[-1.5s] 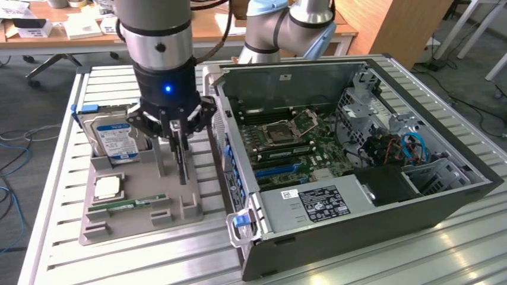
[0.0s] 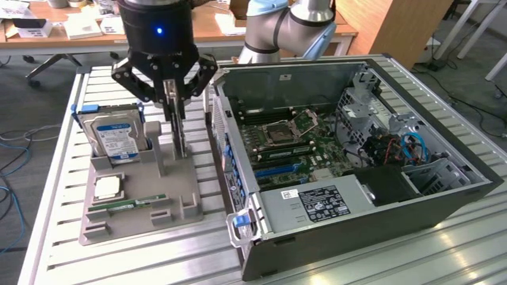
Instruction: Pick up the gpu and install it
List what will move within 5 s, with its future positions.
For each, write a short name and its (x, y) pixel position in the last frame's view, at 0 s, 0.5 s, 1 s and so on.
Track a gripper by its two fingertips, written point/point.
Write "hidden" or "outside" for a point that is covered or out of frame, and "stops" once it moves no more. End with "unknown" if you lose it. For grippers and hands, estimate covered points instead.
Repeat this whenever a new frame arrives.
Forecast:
graphics card: (177, 122) (176, 117) (175, 111) (174, 106) (174, 101) (175, 99) (176, 98) (182, 97) (194, 96) (211, 94) (227, 92)
gripper: (181, 114)/(171, 115) (180, 104)/(169, 106) (179, 97)/(168, 98) (179, 96)/(167, 97) (179, 95)/(167, 97) (179, 93)/(167, 95) (179, 93)/(168, 94) (186, 93)/(175, 94) (198, 91)/(187, 93) (212, 90)/(202, 91) (227, 89)/(216, 90)

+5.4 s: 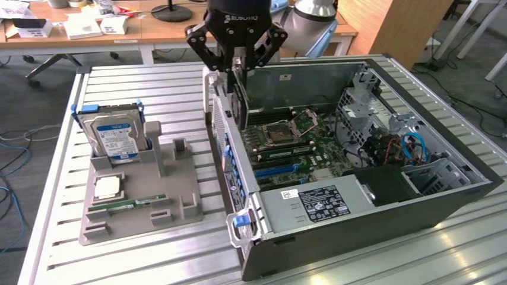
graphics card: (238, 91) (251, 90) (267, 89) (282, 88) (294, 87) (304, 85) (313, 84) (323, 82) (332, 81) (341, 80) (346, 79)
gripper: (239, 88)/(228, 89) (252, 87)/(242, 88) (266, 85)/(256, 86) (279, 84)/(270, 85) (292, 83)/(283, 84) (304, 82)/(295, 82) (316, 80)/(307, 81) (327, 79)/(318, 80) (338, 78)/(330, 79) (348, 78)/(340, 78) (351, 77)/(343, 78)

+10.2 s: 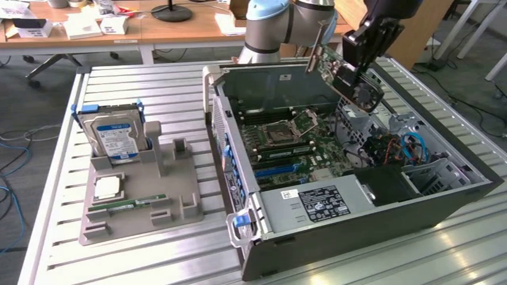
graphics card: (347, 77) (346, 77) (344, 77) (343, 78) (342, 78) (340, 79) (339, 79) (338, 80) stops

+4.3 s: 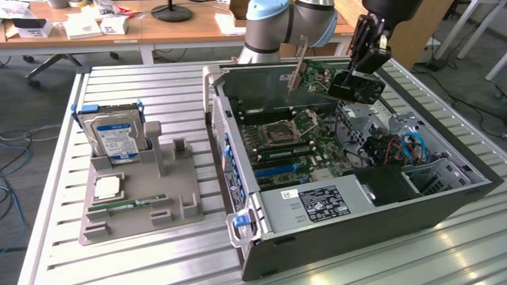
graphics card: (337, 82) (336, 83) (336, 84) (336, 85) (335, 87) (335, 87) (335, 87) (336, 88) (337, 89) (335, 90) (334, 92)

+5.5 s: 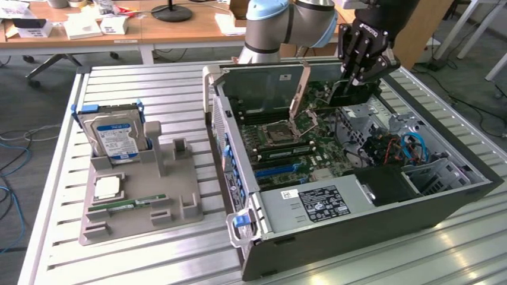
graphics card: (333, 93) (333, 93) (333, 93) (330, 94) (327, 94) (323, 94) (320, 94) (317, 94) (314, 95) (311, 95) (310, 96)
gripper: (343, 86)/(347, 92) (343, 86)/(347, 92) (343, 86)/(347, 92) (341, 86)/(345, 92) (337, 86)/(341, 92) (333, 86)/(338, 92) (330, 86)/(334, 92) (326, 87)/(330, 92) (322, 86)/(326, 92) stops

